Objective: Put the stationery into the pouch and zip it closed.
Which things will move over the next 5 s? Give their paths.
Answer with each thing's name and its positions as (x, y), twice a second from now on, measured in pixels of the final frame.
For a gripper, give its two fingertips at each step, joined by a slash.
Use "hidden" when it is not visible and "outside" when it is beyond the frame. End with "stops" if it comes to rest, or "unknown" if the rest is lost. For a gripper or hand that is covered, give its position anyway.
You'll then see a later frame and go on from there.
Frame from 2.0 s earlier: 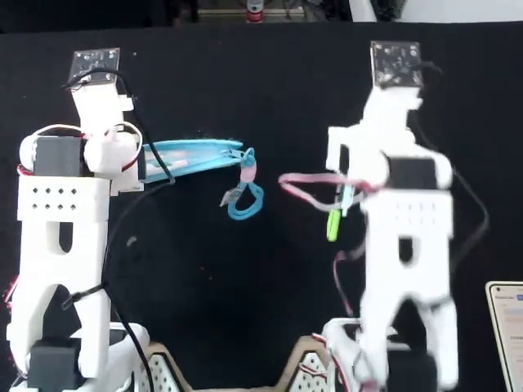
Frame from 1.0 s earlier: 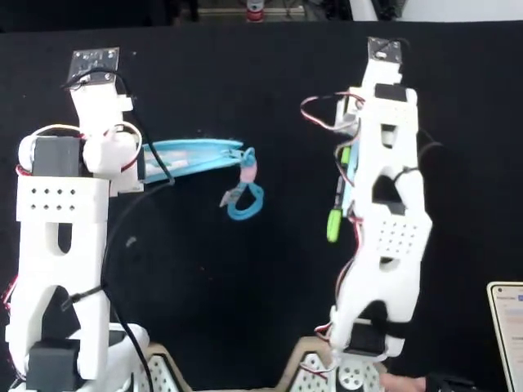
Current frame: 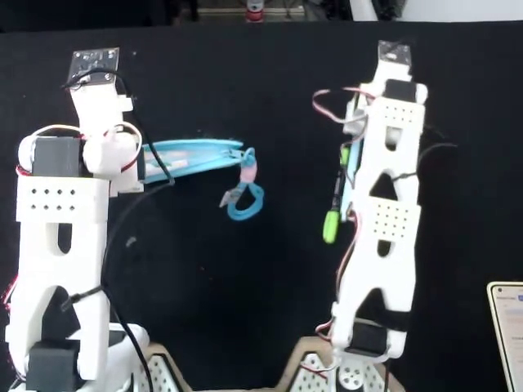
light blue pen: (351, 172) (361, 152) (328, 185) (287, 193) (250, 179) (221, 165) (200, 156) (202, 151) (203, 139) hidden hidden
right gripper: (355, 132)/(364, 134) (361, 106)/(371, 108) (318, 134)/(328, 133) (266, 138)/(278, 131) (235, 136)/(250, 123) (216, 138)/(233, 124) (196, 136)/(214, 122) (195, 125)/(211, 112) (197, 111)/(217, 98) (196, 115)/(222, 96) (195, 120)/(227, 95)

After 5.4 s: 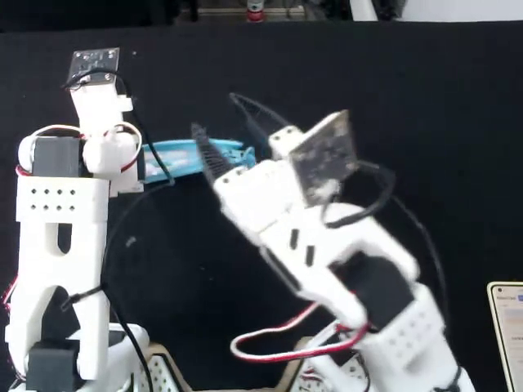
green and black highlighter: hidden (337, 196) (337, 196) (337, 196) (337, 198) (331, 197) (324, 202) (326, 203) (333, 197) (274, 173) (221, 164)
right gripper: (194, 123)/(230, 94) (303, 136)/(337, 131) (326, 149)/(361, 150) (331, 153)/(361, 157) (333, 158)/(354, 161) (328, 170)/(339, 169) (321, 194)/(333, 189) (322, 195)/(333, 190) (328, 196)/(339, 189) (265, 174)/(279, 163) (217, 143)/(230, 129)

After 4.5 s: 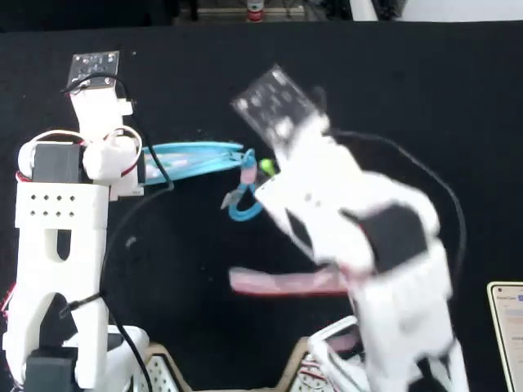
green and black highlighter: (274, 173) (221, 164) (183, 150) (195, 145) (174, 161) (177, 162) (179, 162) (181, 164) stops
right gripper: (265, 174)/(279, 163) (217, 143)/(230, 129) (174, 131)/(189, 118) (193, 132)/(210, 115) (198, 171)/(230, 131) (214, 175)/(245, 139) (230, 179)/(261, 148) (247, 182)/(280, 154) (247, 184)/(285, 154) (236, 192)/(265, 164) (232, 196)/(254, 172)

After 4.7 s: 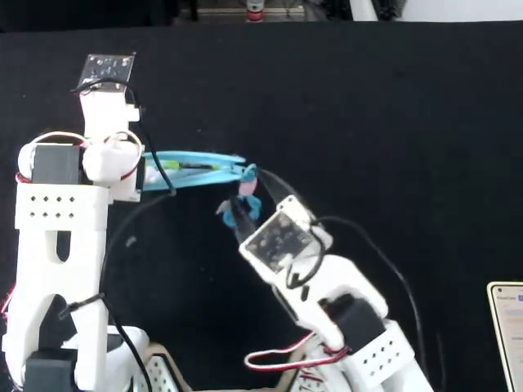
right gripper: (232, 196)/(257, 168) (231, 196)/(252, 174) (231, 196)/(248, 179) (228, 200)/(247, 181) (225, 205)/(243, 183) (225, 203)/(244, 182) (227, 199)/(245, 179) (229, 194)/(246, 177) (237, 196)/(254, 179) (235, 189)/(251, 172) (243, 183)/(260, 168)

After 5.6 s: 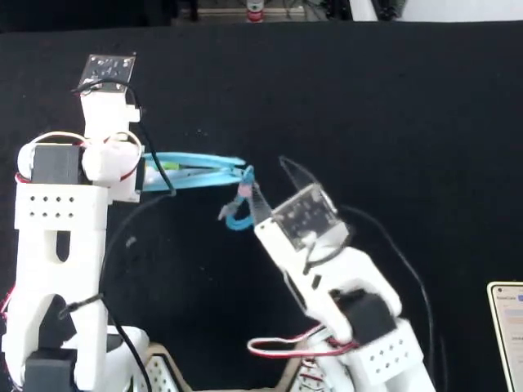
right gripper: (253, 180)/(280, 157) (242, 178)/(272, 147) (233, 186)/(259, 156) (239, 180)/(266, 154) (248, 173)/(280, 147) (242, 179)/(272, 153) (244, 185)/(275, 162) (234, 178)/(263, 156) (229, 184)/(252, 158) (224, 190)/(240, 160) (236, 193)/(246, 176)

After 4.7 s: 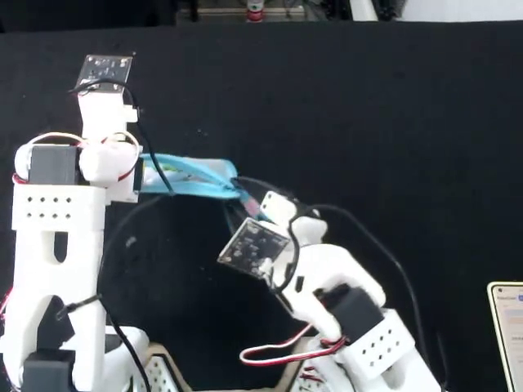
left gripper: (131, 175)/(132, 165) (132, 173)/(134, 163) (131, 170)/(134, 161) (129, 168)/(133, 160) (131, 167)/(136, 159) (134, 167)/(139, 159) stops
right gripper: (224, 201)/(235, 178) (244, 188)/(253, 174) (247, 200)/(268, 172) (238, 222)/(258, 194) (230, 226)/(250, 198) (226, 222)/(246, 196) (227, 222)/(244, 201) (230, 223)/(244, 209) (232, 224)/(243, 214) (237, 221)/(247, 210) (242, 218)/(250, 206)

